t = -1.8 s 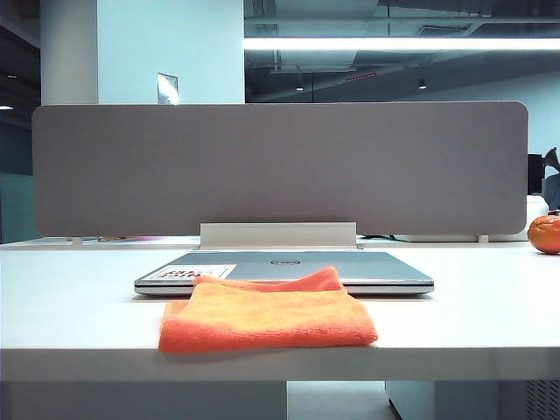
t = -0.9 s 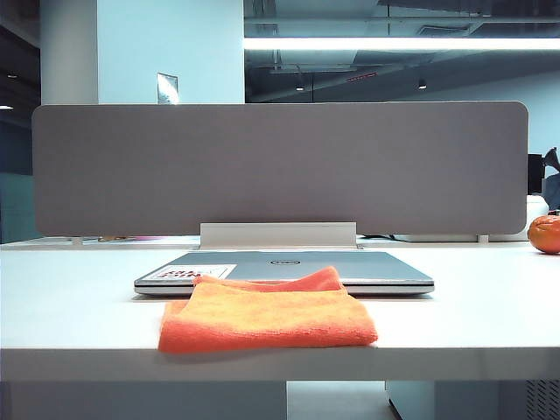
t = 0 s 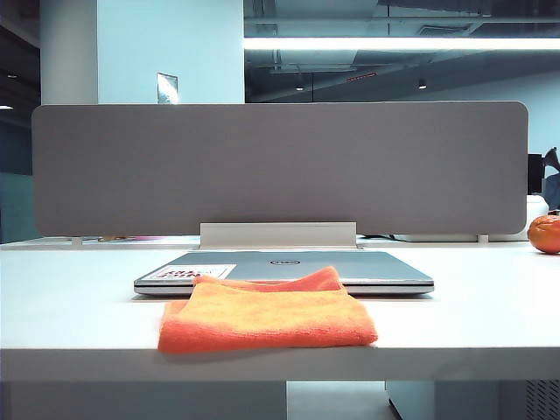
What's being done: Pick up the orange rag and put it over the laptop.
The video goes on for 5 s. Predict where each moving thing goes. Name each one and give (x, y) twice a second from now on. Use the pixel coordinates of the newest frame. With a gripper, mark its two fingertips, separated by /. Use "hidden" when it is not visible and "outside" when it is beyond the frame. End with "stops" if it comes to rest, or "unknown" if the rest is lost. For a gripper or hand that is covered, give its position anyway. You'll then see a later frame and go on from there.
robot's left gripper: outside outside outside (9, 134)/(13, 132) (74, 193)/(78, 191) (126, 218)/(131, 215) (108, 256)/(167, 217) (106, 311)/(200, 249) (117, 346)/(211, 285) (144, 364)/(214, 317) (183, 342)/(202, 329)

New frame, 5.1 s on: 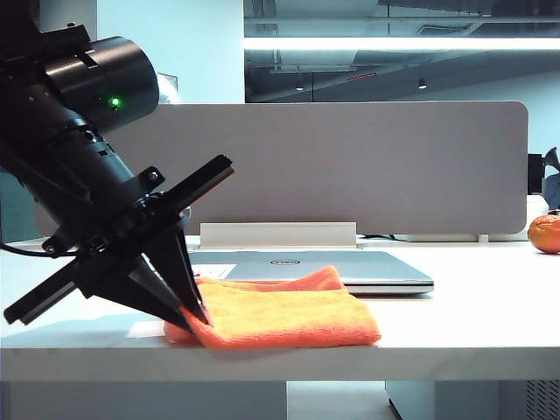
orange rag: (274, 312) (309, 228) (269, 151) (276, 167) (269, 223) (263, 237) (263, 253) stops
robot's left gripper: (197, 332)/(201, 329) (289, 172)/(292, 167) (263, 74)/(265, 70) (276, 130)/(279, 128) (277, 175)/(280, 174) (250, 208)/(254, 207) (197, 229)/(260, 208) (167, 161)/(173, 160) (159, 94)/(162, 93) (129, 3)/(132, 2) (97, 11)/(100, 11)

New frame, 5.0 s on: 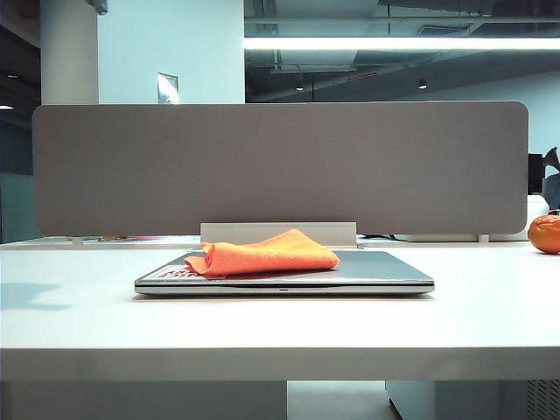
robot's left gripper: (98, 11)/(101, 10) (50, 49)/(53, 49) (45, 61)/(49, 61) (26, 80)/(30, 81) outside outside outside outside outside stops

